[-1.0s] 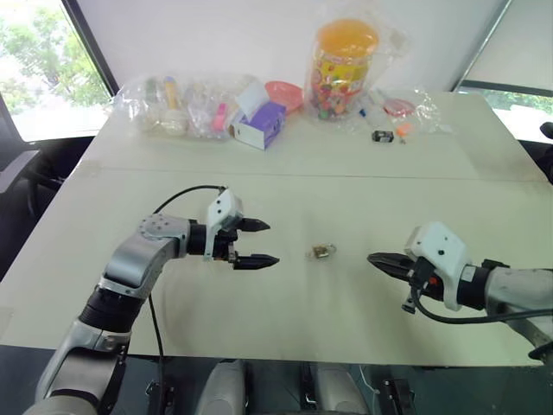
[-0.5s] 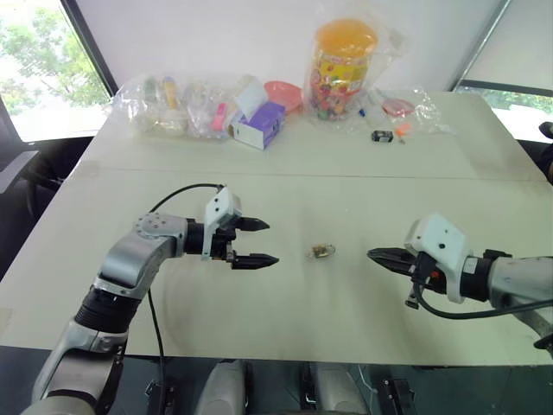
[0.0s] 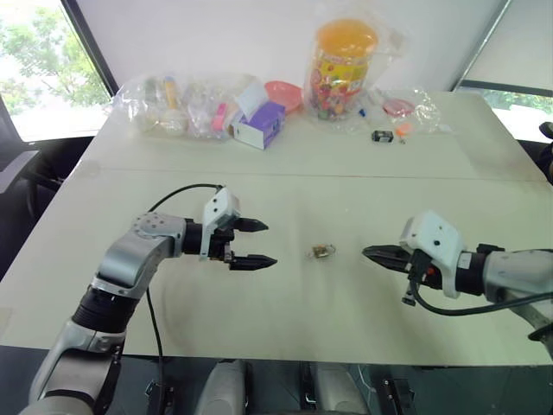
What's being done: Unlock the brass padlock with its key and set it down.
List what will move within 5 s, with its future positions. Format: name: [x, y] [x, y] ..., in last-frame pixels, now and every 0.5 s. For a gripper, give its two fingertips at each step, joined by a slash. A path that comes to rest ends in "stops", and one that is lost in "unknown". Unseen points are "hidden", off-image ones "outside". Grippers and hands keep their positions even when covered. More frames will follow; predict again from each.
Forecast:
brass padlock: [322, 251] [322, 251] [322, 251] [322, 251] [322, 251] [322, 251] [322, 247] [311, 223] [298, 212] [297, 214] [297, 217]
small silver key: [309, 254] [309, 254] [309, 254] [309, 254] [309, 254] [309, 254] [308, 248] [298, 223] [284, 212] [282, 215] [283, 218]
left gripper: [269, 227]/[277, 261] [264, 228]/[271, 263] [260, 225]/[269, 260] [256, 221]/[266, 257] [252, 219]/[264, 252] [251, 214]/[263, 249] [255, 216]/[266, 250] [269, 214]/[277, 239] [280, 209]/[284, 222] [282, 213]/[284, 220] [283, 216]/[285, 220]
right gripper: [364, 249]/[362, 252] [344, 245]/[340, 270] [325, 240]/[323, 271] [306, 236]/[305, 272] [306, 235]/[306, 271] [310, 233]/[309, 269] [312, 238]/[311, 255] [301, 217]/[301, 228] [288, 203]/[288, 218] [286, 205]/[286, 220] [286, 207]/[286, 223]

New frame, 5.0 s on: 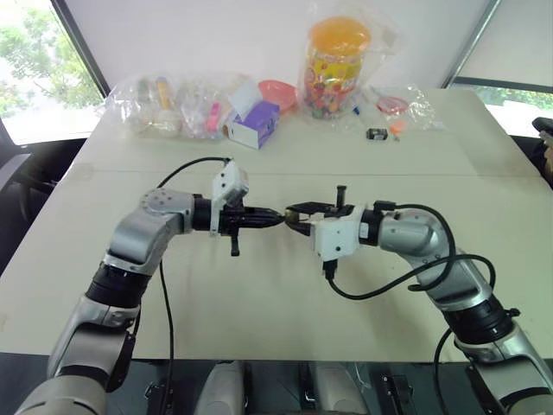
left gripper: [283, 216]/[285, 220] [290, 218]/[290, 220] [283, 201]/[289, 220] [288, 201]/[296, 223] [296, 210]/[299, 216] [295, 211]/[297, 216] [294, 211]/[296, 216] [293, 212]/[295, 216] [289, 213]/[291, 217] [287, 207]/[289, 211] [287, 208]/[289, 213]
right gripper: [286, 207]/[286, 223] [292, 211]/[291, 227] [285, 208]/[286, 225] [284, 208]/[286, 225] [284, 207]/[285, 225] [285, 207]/[285, 224] [285, 207]/[286, 224] [285, 207]/[286, 224] [290, 193]/[288, 240] [302, 203]/[300, 208] [299, 206]/[298, 210]

